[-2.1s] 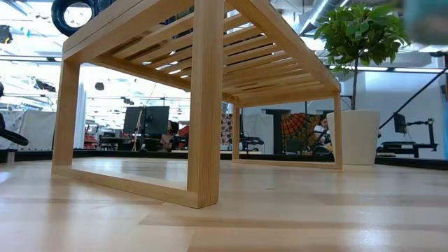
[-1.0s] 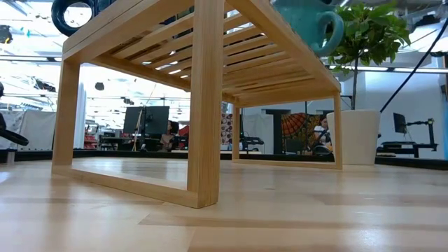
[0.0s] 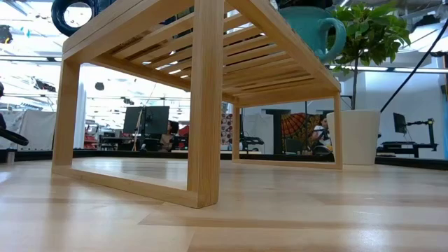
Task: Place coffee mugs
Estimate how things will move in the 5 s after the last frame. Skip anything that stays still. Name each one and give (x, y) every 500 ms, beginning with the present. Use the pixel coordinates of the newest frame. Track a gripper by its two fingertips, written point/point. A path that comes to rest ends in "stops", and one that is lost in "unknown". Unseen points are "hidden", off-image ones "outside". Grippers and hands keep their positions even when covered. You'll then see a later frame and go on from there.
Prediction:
teal mug: (308, 36) (308, 39) (308, 39) (308, 39) (308, 39) (309, 40) (310, 42) (311, 44) (309, 45) (306, 47) (303, 48)
robot's right gripper: (305, 37)/(307, 40) (304, 40)/(308, 46) (301, 31)/(307, 43) outside outside (323, 30)/(323, 30) (344, 35)/(344, 35) (335, 49)/(335, 49) (327, 54)/(327, 54) (331, 54)/(331, 54) (420, 23)/(420, 24)

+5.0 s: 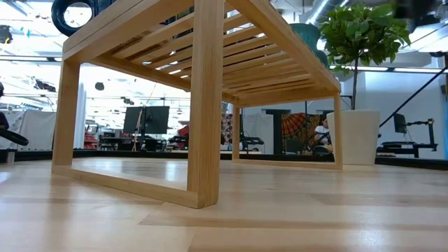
orange mug: hidden hidden hidden hidden hidden (314, 1) (300, 12) (297, 15) (294, 16) (291, 17) (290, 17)
robot's right gripper: (420, 23)/(420, 24) outside outside outside outside outside (307, 16)/(308, 17) (293, 15)/(296, 20) (284, 12)/(289, 21) outside (358, 3)/(359, 6)

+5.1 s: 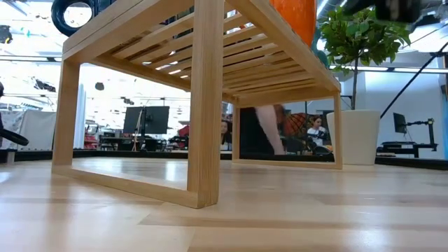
orange mug: (290, 17) (285, 20) (279, 22) stops
robot's right gripper: (343, 17)/(343, 17) (299, 34)/(300, 35) (307, 31)/(307, 31) (334, 20)/(334, 21) (331, 35)/(332, 36) (332, 39)/(332, 40) (333, 41)/(334, 41) (334, 42)/(335, 43) (334, 46)/(334, 47) stops

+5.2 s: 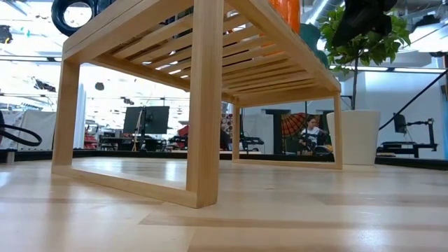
robot's left gripper: outside outside outside outside outside outside outside outside (118, 16)/(118, 16) (125, 54)/(125, 54) (124, 63)/(124, 63)
robot's right gripper: (332, 45)/(333, 46) (330, 44)/(331, 44) (330, 44)/(331, 44) (330, 44)/(331, 44) (327, 41)/(328, 42) (324, 27)/(324, 28) (324, 24)/(324, 25) (326, 23)/(327, 24) (328, 18)/(328, 19) (358, 1)/(358, 1) (372, 15)/(372, 16)

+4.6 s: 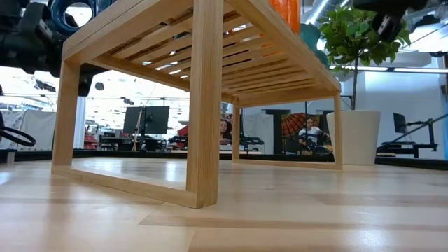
robot's right gripper: (354, 4)/(354, 4) (376, 22)/(376, 22) (371, 52)/(370, 52) (374, 49)/(373, 50) stops

